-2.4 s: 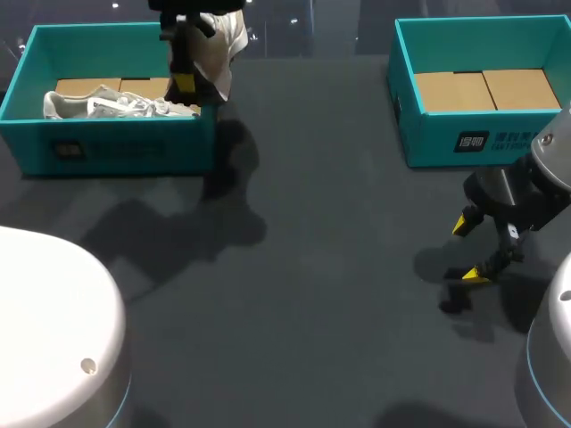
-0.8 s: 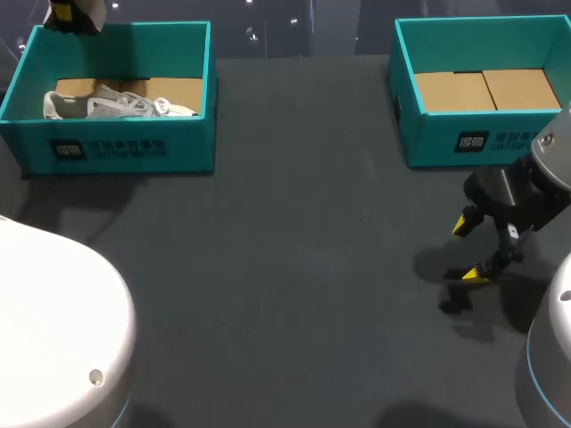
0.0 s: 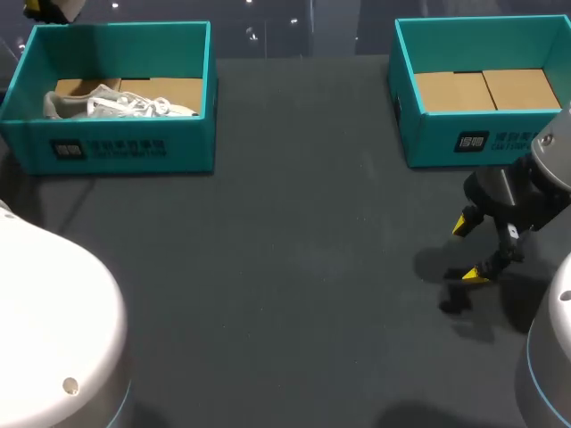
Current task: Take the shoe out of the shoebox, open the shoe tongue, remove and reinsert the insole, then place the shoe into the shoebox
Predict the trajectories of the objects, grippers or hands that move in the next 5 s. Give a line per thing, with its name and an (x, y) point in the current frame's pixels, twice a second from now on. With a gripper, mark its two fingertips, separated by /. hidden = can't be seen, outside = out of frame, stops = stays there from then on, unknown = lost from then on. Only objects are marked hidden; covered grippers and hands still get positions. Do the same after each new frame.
beige sneaker: (61, 0) (70, 0) (81, 5) (92, 10) (102, 17) (106, 33) (111, 40) (116, 48) (121, 55) (125, 63) (129, 70)
robot's left gripper: (37, 4)/(33, 8) (35, 5)/(28, 8) (23, 5)/(14, 6) (26, 5)/(17, 5) (24, 11)/(15, 10) (34, 35)/(25, 34) (38, 38)/(29, 36) (46, 51)/(38, 50) (54, 56)/(46, 55) (61, 64)/(53, 63) (66, 70)/(58, 69)

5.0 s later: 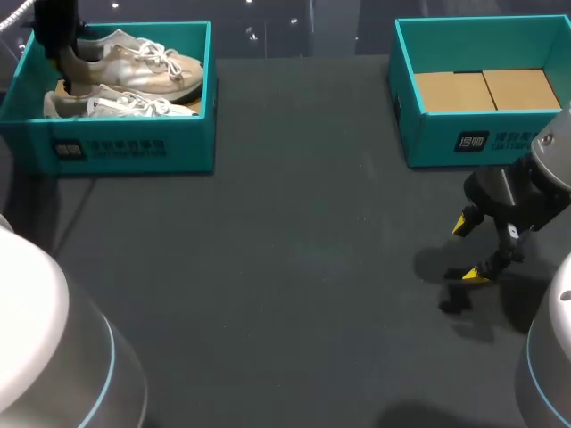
robot's left gripper: (66, 70)/(58, 69) (71, 78)/(63, 77) (72, 82)/(64, 81) (86, 78)/(53, 75) (89, 60)/(47, 58) (72, 61)/(27, 59) (66, 71)/(20, 69) (67, 93)/(21, 91) (72, 106)/(30, 106) (67, 116)/(35, 116) (69, 126)/(40, 125)

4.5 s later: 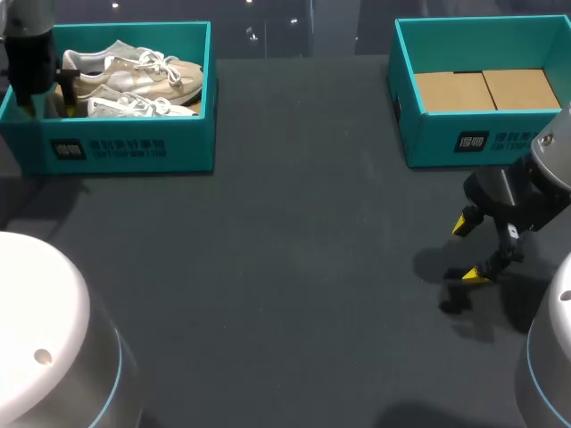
white and black sneaker: (120, 119) (120, 119) (119, 119) (116, 118) (110, 110) (105, 98) (101, 84) (97, 72) (91, 62) (108, 64) (130, 90)
robot's left gripper: (67, 116)/(35, 116) (69, 126)/(40, 125) (61, 128)/(43, 128) (53, 127)/(41, 127) (45, 113)/(34, 114) (35, 102)/(25, 103) (27, 83)/(17, 84) (20, 61)/(12, 61) (19, 51)/(12, 51) (31, 56)/(24, 56) (48, 88)/(40, 89)

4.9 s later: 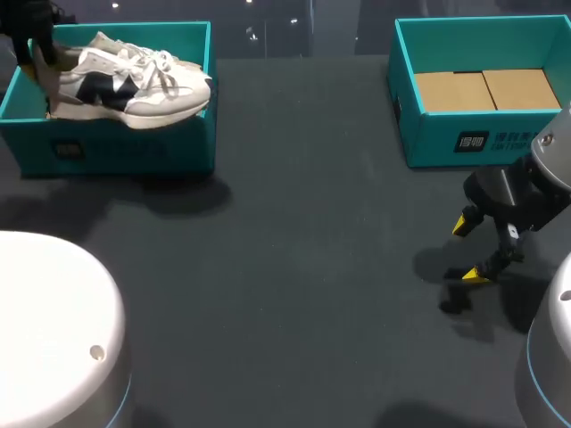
white and black sneaker: (127, 84) (141, 115) (168, 145) (211, 206) (239, 239) (260, 254) (282, 271) (305, 288) (314, 294) stops
robot's left gripper: (44, 80)/(36, 80) (56, 103)/(48, 104) (81, 139)/(73, 140) (122, 191)/(115, 191) (154, 213)/(147, 213) (175, 228)/(168, 228) (211, 247)/(204, 248) (233, 256)/(226, 256) (237, 259)/(231, 259) (255, 261)/(227, 261) (264, 243)/(212, 248)

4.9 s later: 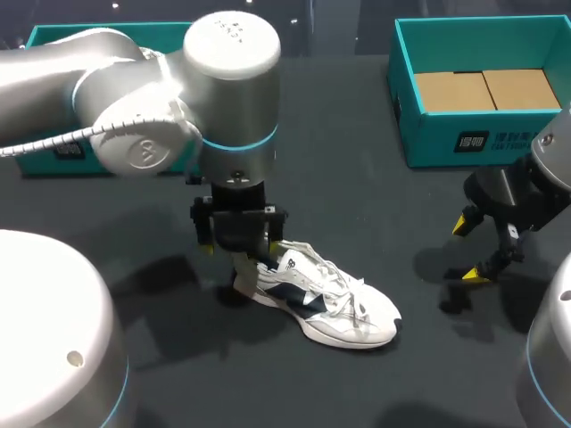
robot's left gripper: (265, 248)/(215, 251) (240, 219)/(188, 238) (191, 198)/(141, 228) (159, 197)/(121, 235) (149, 200)/(115, 238) (162, 213)/(134, 251) (155, 217)/(131, 254) (142, 235)/(127, 274) (150, 238)/(141, 278) (178, 234)/(166, 274) (202, 232)/(189, 271)

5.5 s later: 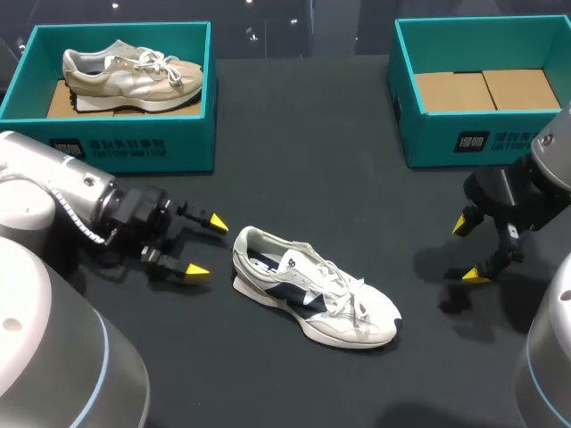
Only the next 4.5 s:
white and black sneaker: (314, 292) (314, 292) (314, 292) (314, 292) (314, 292) (314, 292) (312, 290) (310, 286) (308, 282) (306, 277)
robot's left gripper: (225, 236)/(208, 274) (240, 241)/(222, 278) (252, 243)/(232, 280) (261, 244)/(238, 279) (270, 250)/(244, 283) (276, 255)/(251, 287) (280, 259)/(253, 291) (277, 258)/(254, 290) (264, 257)/(247, 291) (260, 259)/(252, 296)

